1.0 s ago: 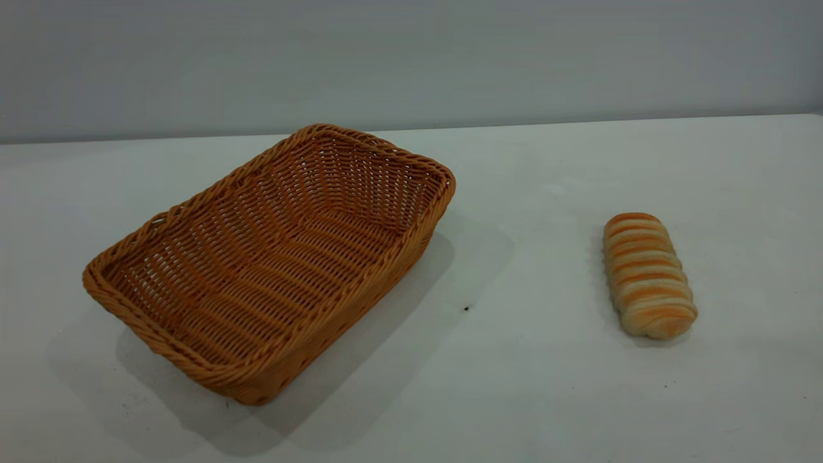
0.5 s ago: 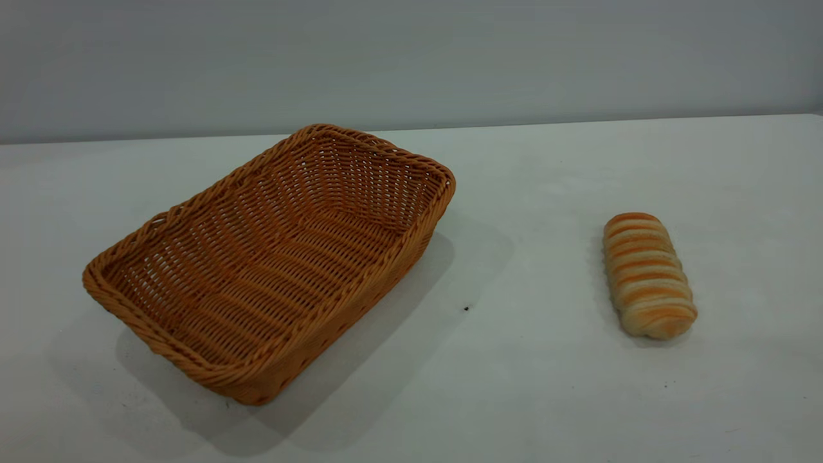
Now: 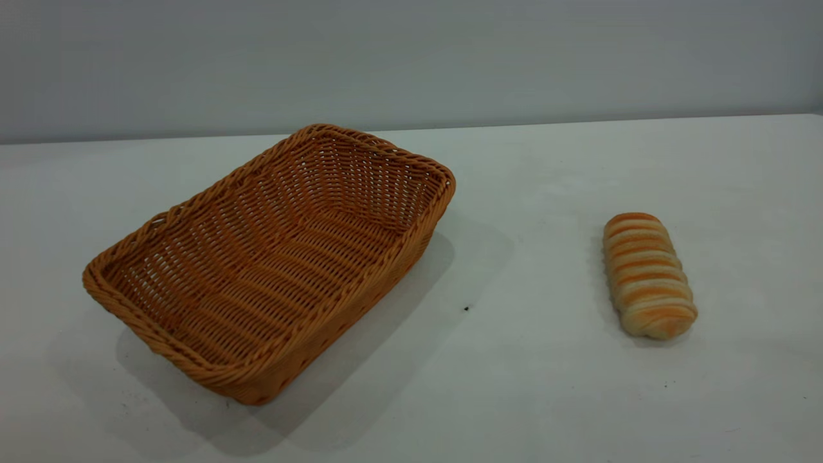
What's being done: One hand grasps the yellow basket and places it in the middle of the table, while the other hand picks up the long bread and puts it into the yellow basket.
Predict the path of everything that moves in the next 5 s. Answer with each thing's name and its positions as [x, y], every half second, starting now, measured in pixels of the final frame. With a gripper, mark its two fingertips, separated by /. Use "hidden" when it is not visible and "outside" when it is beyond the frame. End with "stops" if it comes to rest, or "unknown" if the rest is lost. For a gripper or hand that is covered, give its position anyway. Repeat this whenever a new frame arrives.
woven wicker basket: [271, 261] [271, 261] [271, 261] [271, 261] [271, 261] [276, 263] [283, 266] [361, 218] [396, 230] [399, 239] [399, 239]
long striped bread: [649, 275] [649, 275] [649, 275] [649, 275] [649, 275] [649, 275] [649, 275] [649, 275] [649, 275] [664, 248] [683, 212]
robot's left gripper: outside outside outside outside [25, 339]/[95, 292] [113, 358]/[171, 313] [167, 364]/[177, 355] [235, 249]/[244, 244] [272, 251]/[281, 249] [236, 254]/[281, 248] [153, 71]/[211, 66]
robot's right gripper: outside outside outside [728, 61]/[782, 56] [606, 160]/[658, 151] [606, 160]/[657, 149] [607, 159]/[658, 147] [723, 130]/[779, 131] [683, 192]/[732, 192] [637, 265]/[679, 265] [648, 265]/[652, 265]

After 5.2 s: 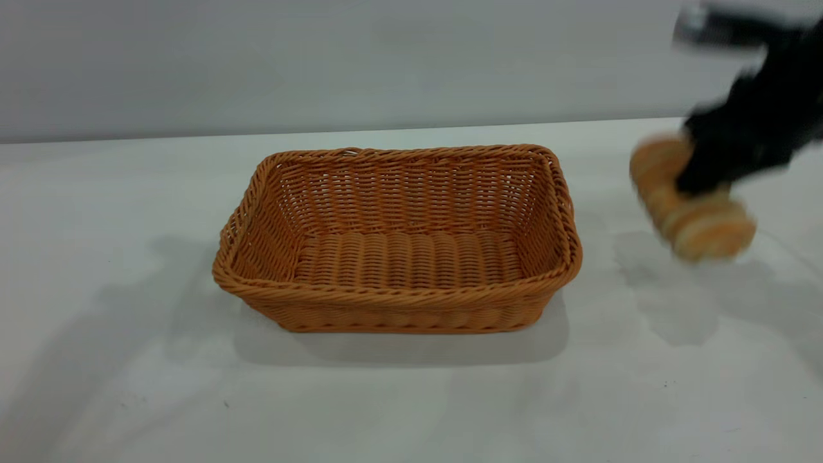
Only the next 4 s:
long striped bread: [691, 198] [476, 183] [454, 232] [432, 250] stops
robot's right gripper: [683, 196]/[688, 195] [465, 162]/[470, 161] [412, 166]/[454, 155] [675, 61]/[714, 47] outside outside outside outside outside

